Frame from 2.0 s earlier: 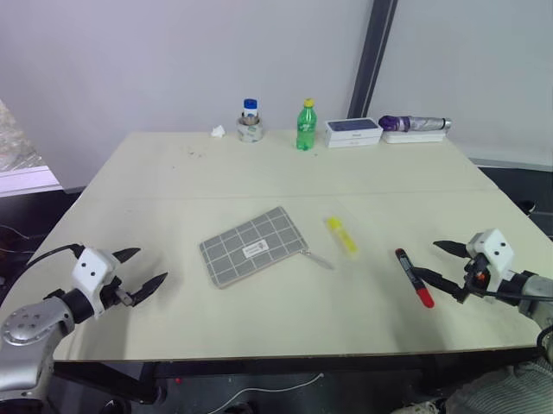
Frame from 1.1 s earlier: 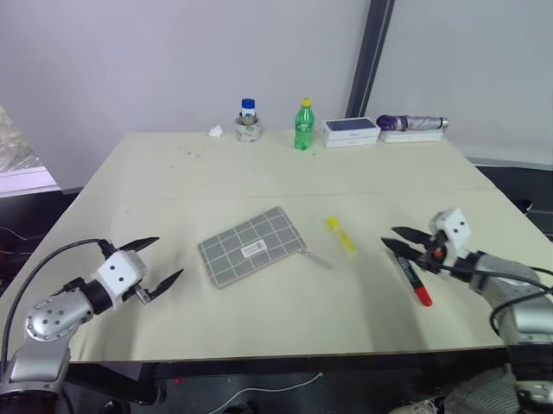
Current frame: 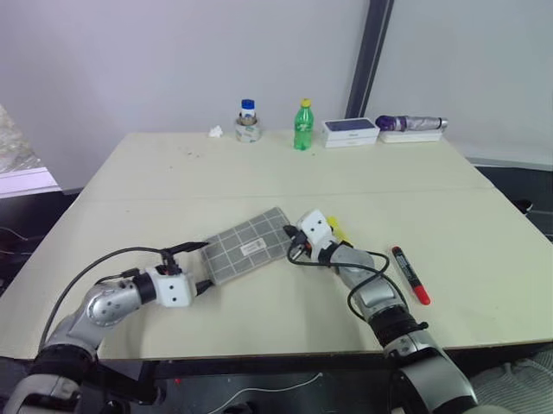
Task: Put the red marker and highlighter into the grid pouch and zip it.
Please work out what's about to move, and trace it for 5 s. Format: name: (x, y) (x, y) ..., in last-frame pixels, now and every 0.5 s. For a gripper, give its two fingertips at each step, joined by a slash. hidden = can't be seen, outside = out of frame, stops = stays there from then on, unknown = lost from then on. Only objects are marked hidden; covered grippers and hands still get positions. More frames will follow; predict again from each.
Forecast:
gray grid pouch: (251, 246) (251, 246) (247, 242) (243, 241) (244, 241) (249, 238) (256, 236) (256, 235) (252, 234) (248, 233) (245, 233)
yellow highlighter: (340, 235) (340, 235) (340, 235) (340, 235) (340, 235) (340, 235) (340, 235) (339, 235) (338, 234) (334, 234) (316, 234)
left gripper: (210, 242)/(218, 279) (234, 250)/(235, 279) (235, 259)/(232, 267) (231, 260)/(229, 267) (232, 260)/(230, 267) (239, 257)/(237, 264) (243, 255)/(241, 262) (244, 254)/(241, 261) (239, 251)/(237, 258) (235, 250)/(233, 257) (232, 248)/(231, 256)
right gripper: (284, 226)/(283, 229) (284, 229)/(283, 231) (284, 222)/(276, 231) (310, 227)/(288, 250) (293, 240)/(283, 251) (269, 252)/(266, 256) (240, 263)/(237, 272) (269, 258)/(267, 282) (307, 245)/(300, 263) (338, 236)/(331, 245) (330, 239)/(319, 248)

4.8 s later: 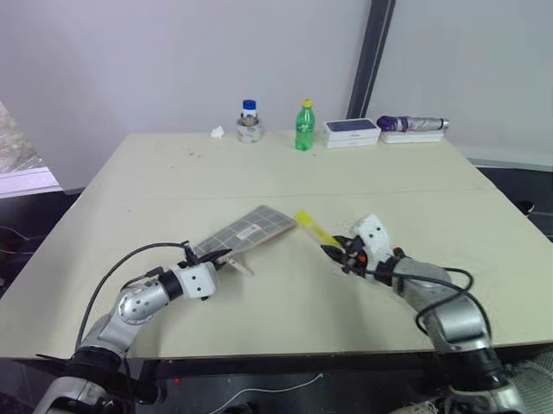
gray grid pouch: (245, 234) (245, 233) (245, 232) (247, 232) (252, 234) (261, 240) (265, 241) (268, 237) (271, 235) (274, 235) (280, 238)
yellow highlighter: (318, 231) (313, 239) (308, 247) (300, 247) (284, 247) (272, 251) (269, 243) hidden hidden hidden hidden
red and black marker: (411, 277) (411, 277) (411, 277) (411, 277) hidden (411, 277) hidden (413, 277) (388, 267) (344, 253) (296, 250)
left gripper: (232, 249)/(232, 257) (232, 247)/(231, 255) (232, 245)/(231, 253) (233, 245)/(231, 253) (237, 248)/(235, 256) (244, 252)/(241, 260) (245, 246)/(242, 254) (251, 245)/(248, 253) (254, 243)/(252, 251) (256, 241)/(254, 250) (263, 245)/(259, 254)
right gripper: (332, 236)/(321, 245) (327, 243)/(317, 253) (322, 250)/(313, 260) (311, 247)/(303, 259) (288, 241)/(284, 255) (265, 245)/(261, 256) (283, 241)/(277, 267) (380, 265)/(362, 276) (395, 269)/(382, 274) (350, 254)/(344, 261) (285, 243)/(281, 251)

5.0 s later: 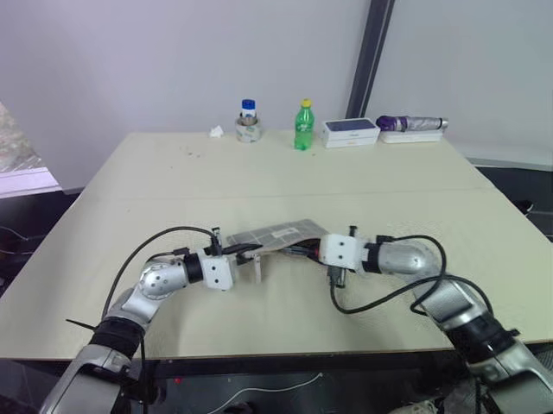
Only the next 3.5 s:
gray grid pouch: (280, 238) (283, 244) (289, 241) (292, 239) (290, 240) (283, 246) (279, 252) (274, 256)
red and black marker: (296, 250) (278, 250) (282, 242) hidden hidden hidden hidden hidden
left gripper: (263, 245)/(259, 254) (270, 248)/(265, 257) (270, 248)/(266, 256) (276, 247)/(271, 255) (274, 251)/(270, 260) (251, 251)/(248, 258) (195, 248)/(206, 264) (150, 249)/(171, 270)
right gripper: (285, 243)/(281, 251) (276, 245)/(274, 252) (318, 252)/(305, 282) (283, 253)/(263, 267) (276, 260)/(270, 264) (338, 256)/(335, 260) (376, 249)/(360, 262) (404, 249)/(382, 270)

